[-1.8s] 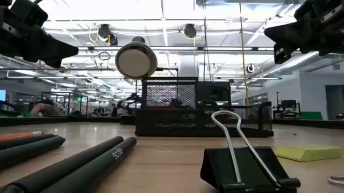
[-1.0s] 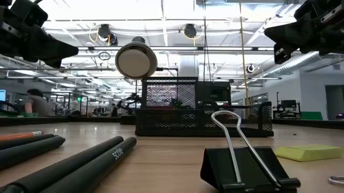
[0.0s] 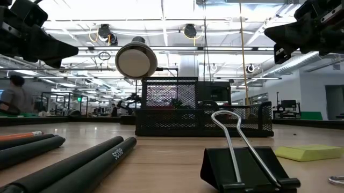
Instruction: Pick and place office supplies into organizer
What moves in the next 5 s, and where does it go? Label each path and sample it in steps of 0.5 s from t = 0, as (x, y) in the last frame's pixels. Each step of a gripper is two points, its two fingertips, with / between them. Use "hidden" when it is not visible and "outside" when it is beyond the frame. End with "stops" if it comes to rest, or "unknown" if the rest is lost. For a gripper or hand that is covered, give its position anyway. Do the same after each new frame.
robot's left gripper: (80, 52)/(79, 51) (79, 52)/(79, 51) (79, 52)/(79, 51) (80, 52)/(79, 51) (80, 45)/(80, 44) (82, 27)/(81, 26) (89, 4)/(88, 2) outside (27, 46)/(30, 45) (23, 94)/(26, 95) (25, 97)/(47, 100)
robot's right gripper: (268, 51)/(268, 51) (268, 51)/(268, 51) (268, 51)/(268, 51) (268, 51)/(268, 51) (268, 50)/(268, 50) (268, 49)/(268, 49) (264, 50)/(264, 50) (262, 42)/(262, 42) (262, 44)/(262, 44) (264, 34)/(264, 34) (265, 32)/(265, 32)

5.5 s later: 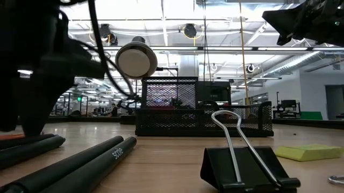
orange pencil: (19, 136) (20, 136) (25, 137) (32, 117) (70, 74) (143, 24) (180, 26) (183, 44) (186, 62) (188, 81) (188, 86)
robot's left gripper: (5, 136)/(29, 142) (15, 155)/(29, 159) (35, 159)/(37, 160) (76, 135)/(77, 135) (112, 54)/(112, 54) outside outside (219, 11)/(219, 10) (197, 32)/(197, 32) (200, 59)/(200, 58) (200, 63)/(201, 62)

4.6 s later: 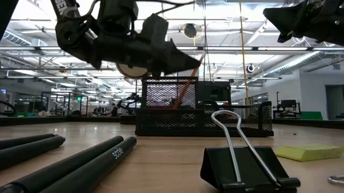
orange pencil: (188, 85) (188, 86) (177, 96) stops
orange pencil: hidden hidden hidden hidden hidden hidden hidden hidden (2, 137) (21, 120) (75, 70)
robot's left gripper: (200, 64)/(200, 64) (199, 64)/(201, 61) (195, 48)/(199, 39) outside outside outside outside outside outside outside (120, 48)/(121, 47)

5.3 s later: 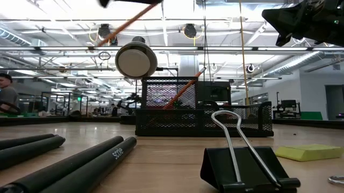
orange pencil: (129, 23) (167, 31) (182, 60) (184, 77) (183, 89) (179, 93) stops
robot's left gripper: (164, 2)/(165, 1) outside (195, 34)/(195, 33) (197, 62)/(198, 62) (195, 74)/(196, 72) (194, 75)/(198, 70) (172, 40)/(177, 34) (10, 36)/(22, 32) outside outside outside

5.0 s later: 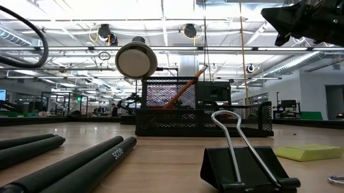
red-handled scissors: hidden hidden hidden hidden hidden hidden hidden hidden hidden (53, 83) (115, 34)
robot's left gripper: outside outside outside outside outside outside outside outside outside (98, 55)/(99, 54) outside

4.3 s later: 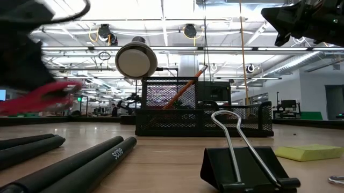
red-handled scissors: (28, 103) (90, 54) (152, 4) (186, 17) (188, 24) (193, 42) (190, 58) (190, 61) (186, 72) (182, 76) (182, 78)
robot's left gripper: (68, 94)/(69, 94) (120, 10)/(120, 9) outside outside outside (205, 11)/(206, 9) (204, 35)/(205, 33) (204, 37)/(204, 36) (201, 52)/(202, 51) (199, 60)/(200, 59) (200, 60)/(201, 60)

